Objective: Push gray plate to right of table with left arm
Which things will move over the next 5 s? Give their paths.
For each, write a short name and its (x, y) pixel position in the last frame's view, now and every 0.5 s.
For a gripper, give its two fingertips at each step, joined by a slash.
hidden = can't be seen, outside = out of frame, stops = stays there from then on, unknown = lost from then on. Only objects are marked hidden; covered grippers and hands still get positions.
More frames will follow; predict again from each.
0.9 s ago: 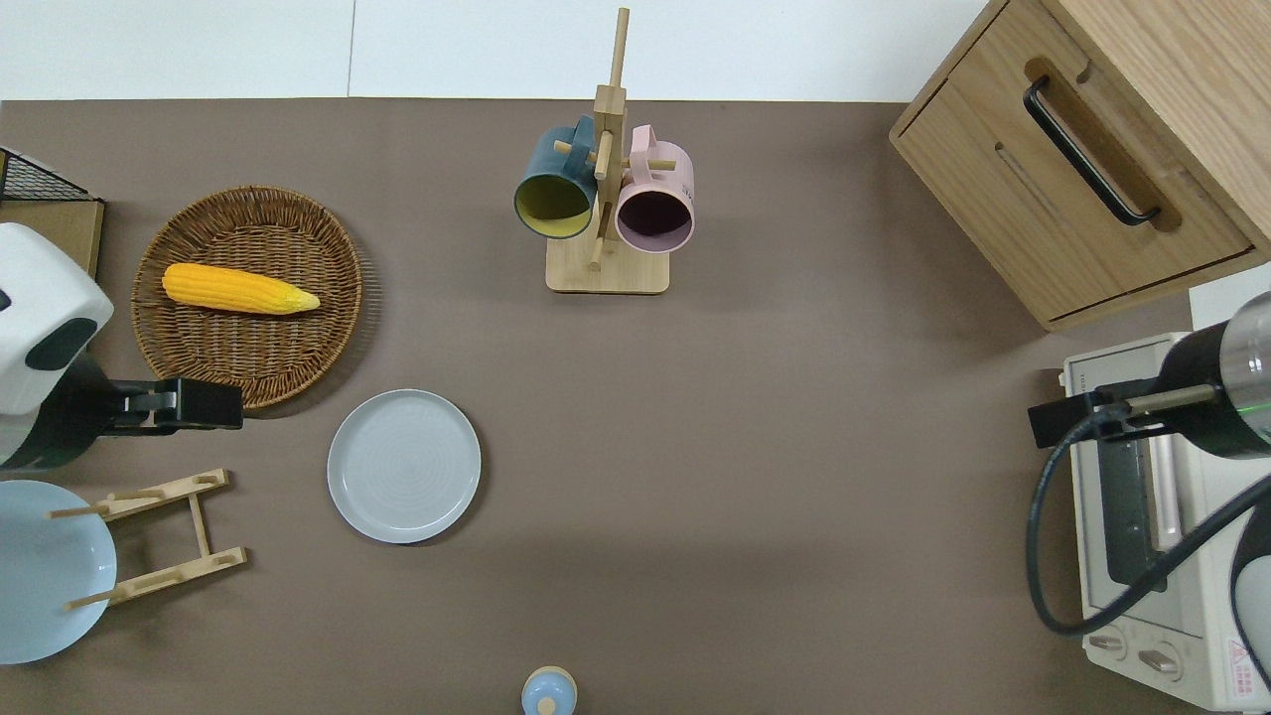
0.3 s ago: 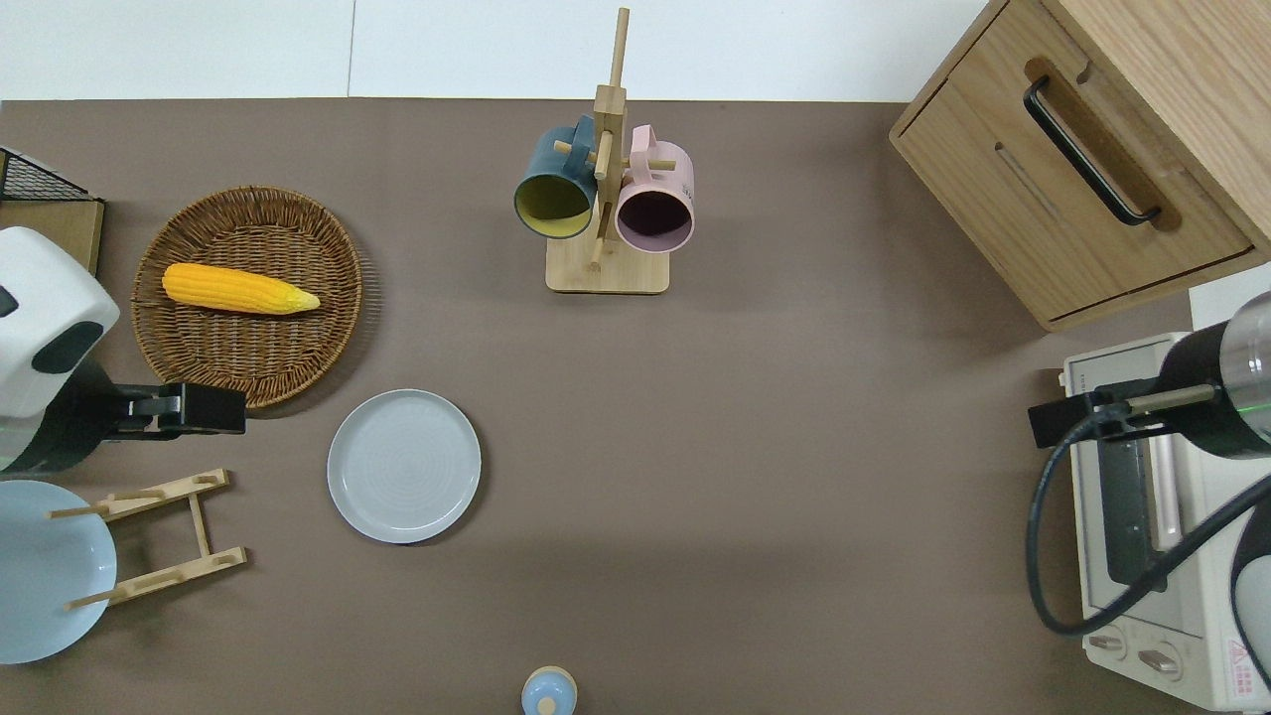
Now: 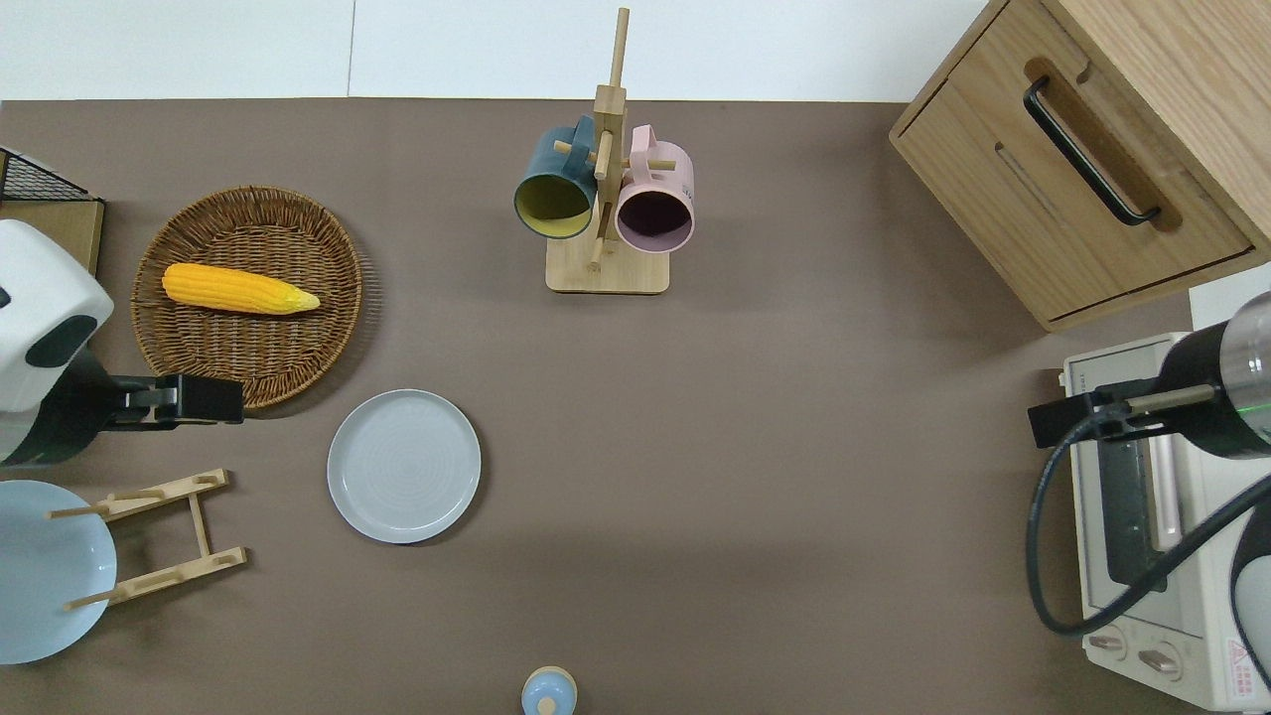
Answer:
gray plate: (403, 465) (403, 465) (403, 465) (403, 465) (403, 465) (403, 465) (403, 465) (442, 481) (528, 490) (597, 501) (671, 503)
left gripper: (240, 397)/(240, 409) (243, 388)/(243, 400) (278, 425)/(278, 435) (284, 435)/(284, 444) (311, 455)/(311, 463) (358, 486)/(358, 494) (361, 483)/(361, 493) (395, 476)/(395, 484) (487, 484)/(487, 492) (561, 498)/(561, 506) (638, 504)/(640, 512)

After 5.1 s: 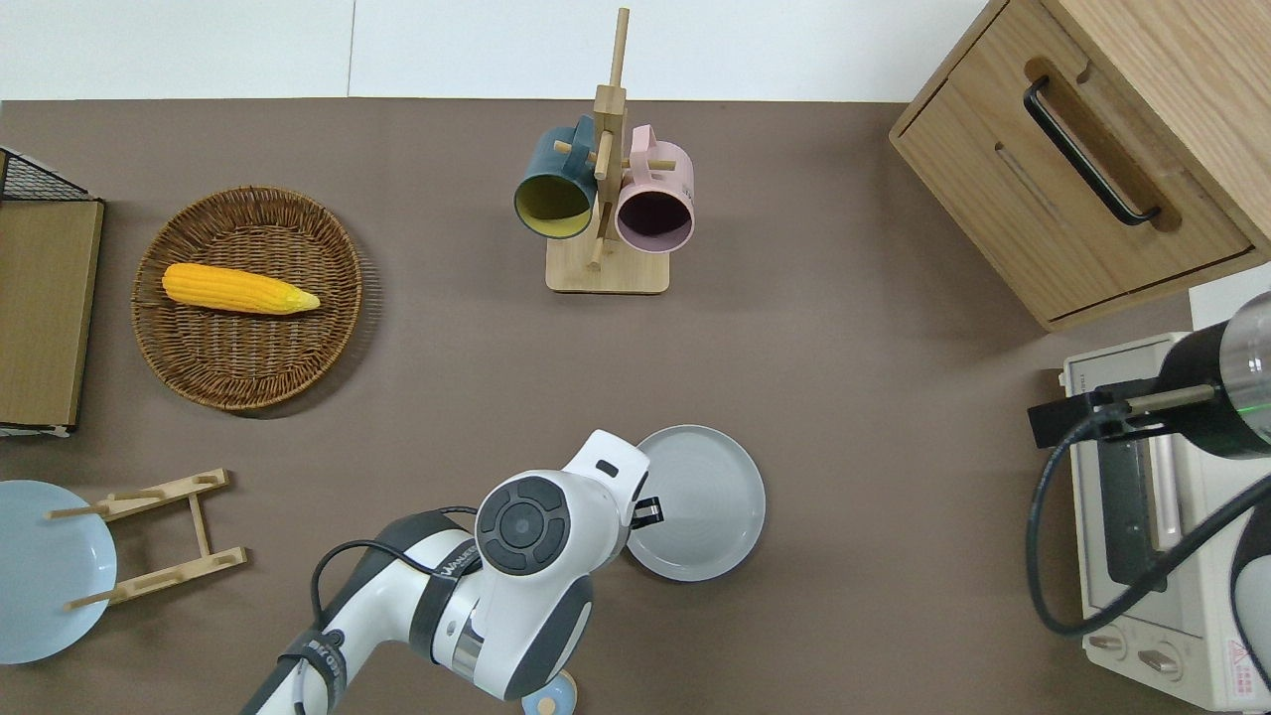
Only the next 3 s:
gray plate: (691, 503) (736, 491) (765, 487) stops
left gripper: (659, 505)/(661, 512) (706, 495)/(708, 503) (732, 487)/(733, 495) (673, 463)/(673, 472) (535, 429)/(535, 439) (441, 428)/(441, 438) (359, 427)/(359, 437)

